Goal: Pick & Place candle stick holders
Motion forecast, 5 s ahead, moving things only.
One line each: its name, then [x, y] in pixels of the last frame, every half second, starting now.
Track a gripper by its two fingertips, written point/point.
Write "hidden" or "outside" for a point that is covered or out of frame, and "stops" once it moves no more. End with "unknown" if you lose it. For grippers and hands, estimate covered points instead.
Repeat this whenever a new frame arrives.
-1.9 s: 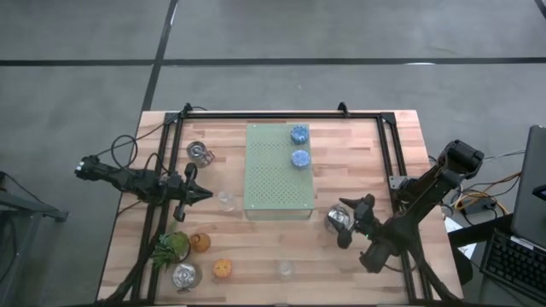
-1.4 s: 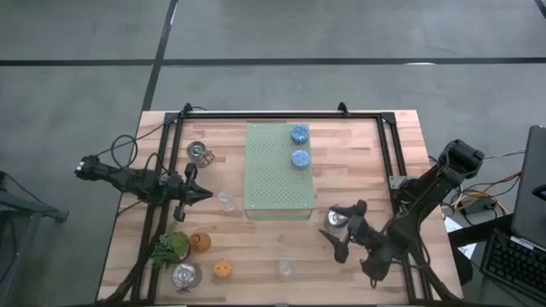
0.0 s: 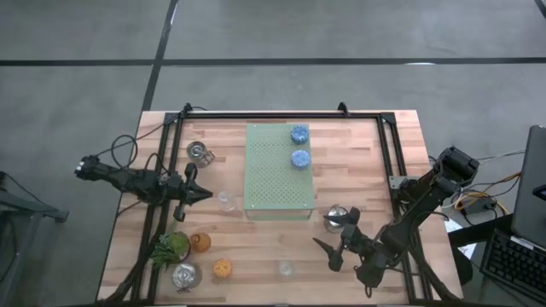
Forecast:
robot's right gripper: [313, 237]/[323, 217] [313, 237]/[323, 217] [311, 237]/[321, 217] [306, 256]/[312, 233] [301, 258]/[305, 236] [299, 274]/[301, 251] [285, 270]/[294, 250] [274, 274]/[288, 255] [277, 278]/[291, 260] [280, 275]/[291, 261] [281, 272]/[289, 262]

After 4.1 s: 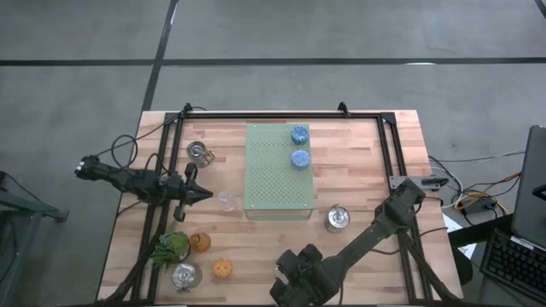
clear glass candlestick holder: [286, 269] hidden hidden hidden hidden hidden hidden hidden hidden hidden [281, 136]
robot's right gripper: [277, 277]/[292, 260] [280, 274]/[291, 261] [281, 271]/[289, 262] [281, 271]/[288, 262] [278, 269]/[285, 260] [273, 262]/[279, 253] [268, 246]/[273, 236] [267, 203]/[273, 194] [267, 155]/[274, 149] [274, 127]/[282, 122] [276, 128]/[283, 123]

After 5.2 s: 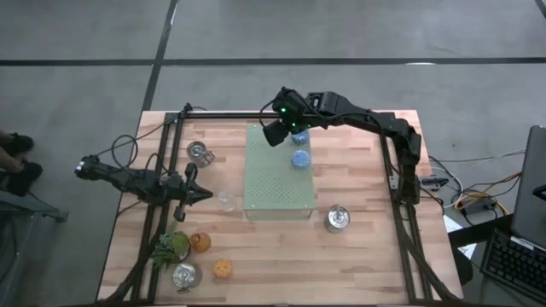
robot's right gripper: [276, 129]/[283, 125] [275, 129]/[283, 124] [275, 129]/[283, 125] [273, 129]/[281, 125] [271, 130]/[281, 124] [262, 126]/[274, 117] [247, 143]/[254, 131] [222, 180]/[226, 165] [224, 194]/[227, 180] [242, 209]/[243, 197] [285, 219]/[289, 208]

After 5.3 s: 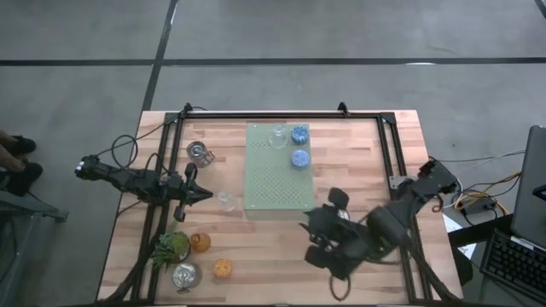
robot's right gripper: [301, 222]/[305, 214] [298, 246]/[298, 246] [324, 215]/[324, 215] [341, 196]/[341, 196] [348, 200]/[348, 200] [354, 201]/[354, 201] [352, 205]/[352, 205] stops

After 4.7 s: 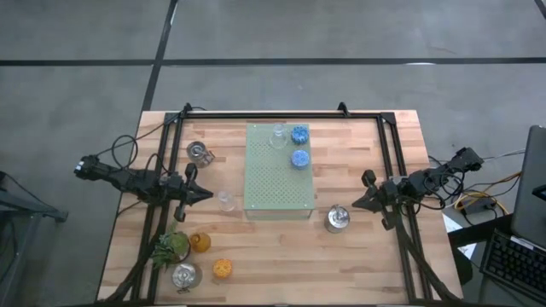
robot's left gripper: [213, 195]/[213, 197] [205, 185]/[205, 187] [215, 182]/[215, 186] [219, 186]/[221, 201] [222, 191]/[224, 205] [225, 190]/[228, 205] [226, 191]/[228, 202] [226, 193]/[228, 199] [226, 193]/[227, 199] [224, 192]/[227, 201] [226, 187]/[230, 199]

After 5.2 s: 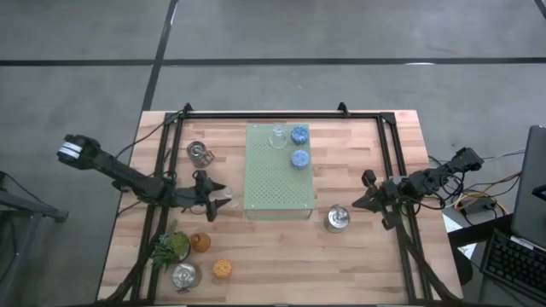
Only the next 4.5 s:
clear glass candlestick holder: [229, 197] [229, 196] [228, 194] [227, 192] [227, 190] [226, 185] [221, 171] [237, 162] [260, 157] [276, 156]
robot's left gripper: [228, 188]/[232, 199] [230, 187]/[234, 198] [230, 185]/[234, 195] [230, 184]/[233, 190] [230, 183]/[233, 188] [229, 177]/[232, 183] [223, 165]/[227, 171] [230, 151]/[234, 157] [262, 146]/[265, 152] [280, 148]/[283, 154]

